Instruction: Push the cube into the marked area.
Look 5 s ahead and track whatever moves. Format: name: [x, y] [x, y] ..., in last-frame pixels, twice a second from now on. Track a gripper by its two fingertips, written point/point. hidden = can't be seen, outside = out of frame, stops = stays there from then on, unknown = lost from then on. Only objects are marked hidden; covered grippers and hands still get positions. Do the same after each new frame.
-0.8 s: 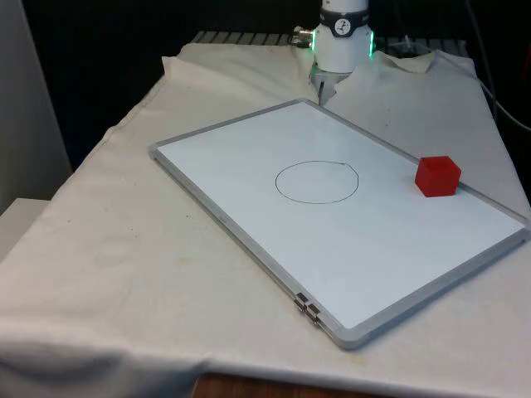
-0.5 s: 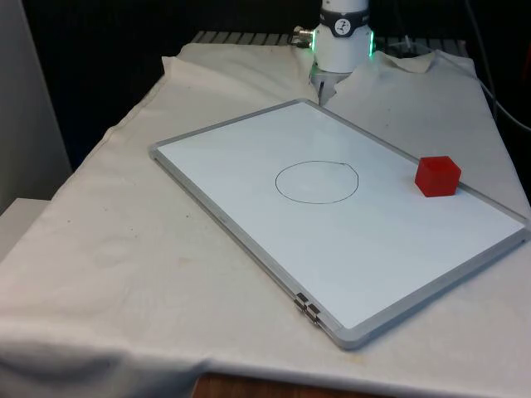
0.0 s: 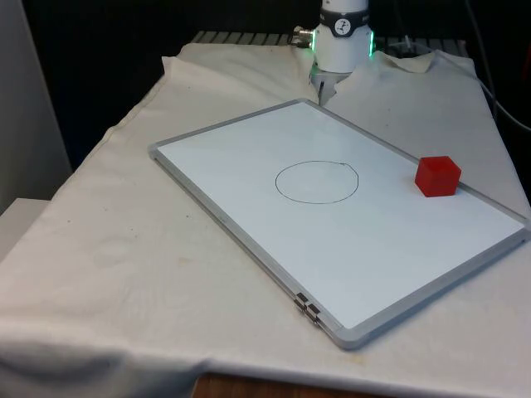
black robot gripper: outside outside [432, 26]/[437, 26] [454, 45]/[459, 45] [485, 77]/[490, 77] [511, 108]/[516, 108] [525, 138]/[527, 138] [527, 159]/[529, 159] [519, 168]/[523, 168] [503, 173]/[508, 173] [489, 179]/[494, 179]

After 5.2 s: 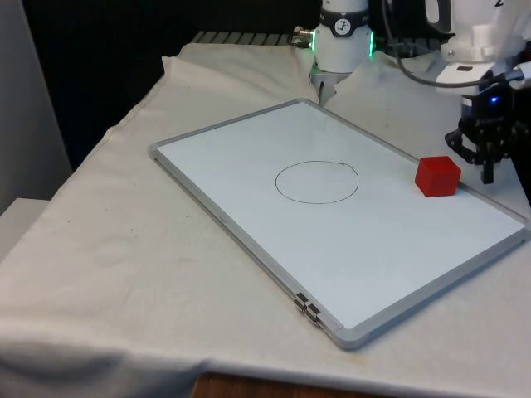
red cube: [437, 177] [428, 177] [413, 177] [394, 177] [375, 177] [354, 176] [336, 176] [328, 175] [324, 174] stops
black robot gripper: [485, 183]/[490, 183] [461, 184]/[466, 184] [439, 186]/[444, 186] [419, 188]/[424, 188] [399, 190]/[404, 190] [376, 190]/[381, 190] [358, 189]/[363, 190] [353, 184]/[358, 185] [352, 174]/[358, 175] [356, 156]/[362, 157] [358, 145]/[364, 146]

